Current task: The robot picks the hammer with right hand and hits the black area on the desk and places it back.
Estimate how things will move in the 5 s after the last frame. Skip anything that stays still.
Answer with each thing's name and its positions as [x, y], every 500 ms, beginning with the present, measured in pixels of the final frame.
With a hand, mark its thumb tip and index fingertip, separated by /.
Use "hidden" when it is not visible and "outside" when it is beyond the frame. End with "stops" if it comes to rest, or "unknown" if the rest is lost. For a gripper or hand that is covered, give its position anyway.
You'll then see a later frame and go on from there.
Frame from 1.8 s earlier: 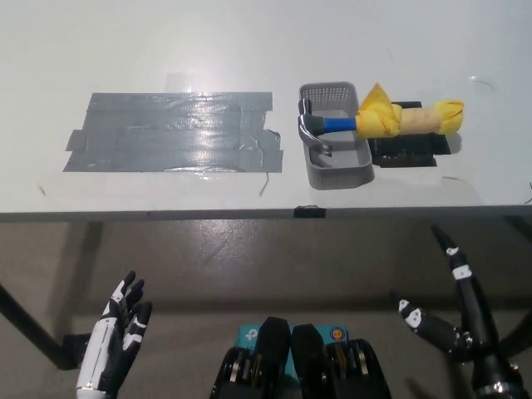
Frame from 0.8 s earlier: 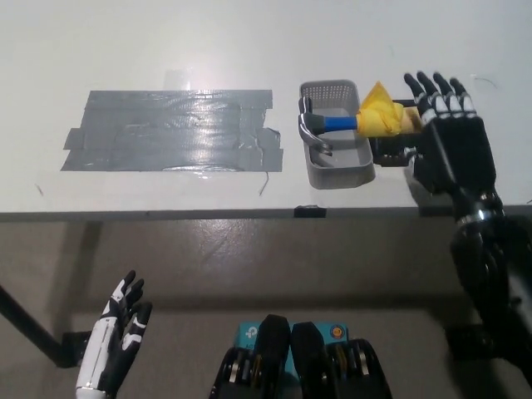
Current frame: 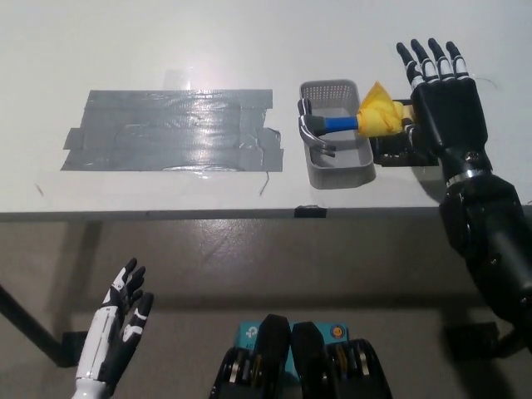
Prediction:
claw hammer with yellow-wrapped blue handle: [382, 119] [381, 118] [380, 118] [380, 118] [380, 118] [380, 118] [379, 118] [385, 121] [387, 99] [418, 69] [463, 68]
left robot hand: [149, 295]/[134, 260] [158, 293]/[136, 257] [158, 293]/[136, 256] [158, 292]/[137, 255] [159, 291]/[137, 254] [160, 292]/[137, 253] stops
right robot hand: [405, 121]/[400, 46] [406, 122]/[396, 57] [399, 145]/[394, 60] [392, 157]/[392, 75] [382, 158]/[386, 85] [376, 160]/[376, 79] [378, 150]/[377, 86] [394, 148]/[395, 108] [393, 135]/[397, 81] [414, 103]/[431, 53] [458, 99]/[479, 59]

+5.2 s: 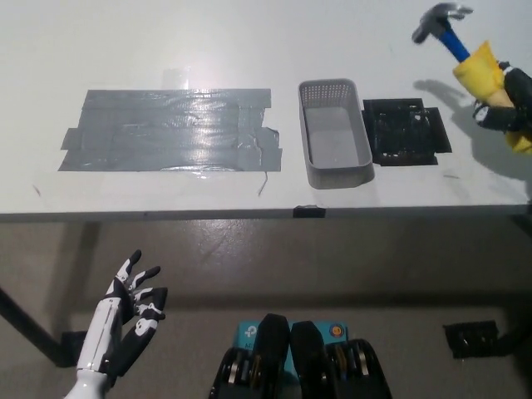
claw hammer with yellow-wrapped blue handle: [480, 76] [463, 119] [455, 127] [470, 87] [494, 32] [487, 76] [476, 121] [483, 76] [460, 96] [443, 121] [443, 121]
left robot hand: [163, 289]/[139, 252] [163, 288]/[139, 250] [160, 281]/[138, 243] [160, 281]/[138, 242] [157, 281]/[136, 244] [156, 284]/[135, 246] [156, 286]/[135, 246] [156, 286]/[134, 245] [155, 286]/[132, 244] [151, 286]/[132, 244] [140, 283]/[134, 243]
right robot hand: [477, 107]/[495, 69] [471, 149]/[480, 109] [468, 156]/[468, 113] [483, 117]/[485, 73] [509, 65]/[513, 17] [506, 110]/[503, 63] [494, 151]/[489, 109] [492, 107]/[499, 66] [473, 106]/[486, 61] [467, 92]/[493, 38] [456, 88]/[500, 30]

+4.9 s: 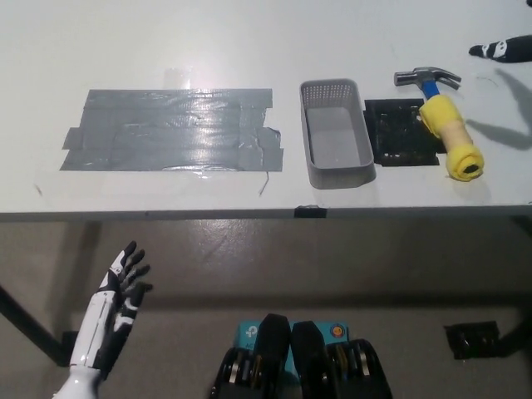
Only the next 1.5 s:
left robot hand: [141, 284]/[134, 244] [136, 279]/[135, 242] [142, 293]/[144, 259] [150, 305]/[152, 273]
right robot hand: [471, 52]/[520, 0] [393, 232]/[423, 150] [377, 318]/[416, 236] [379, 338]/[422, 260]

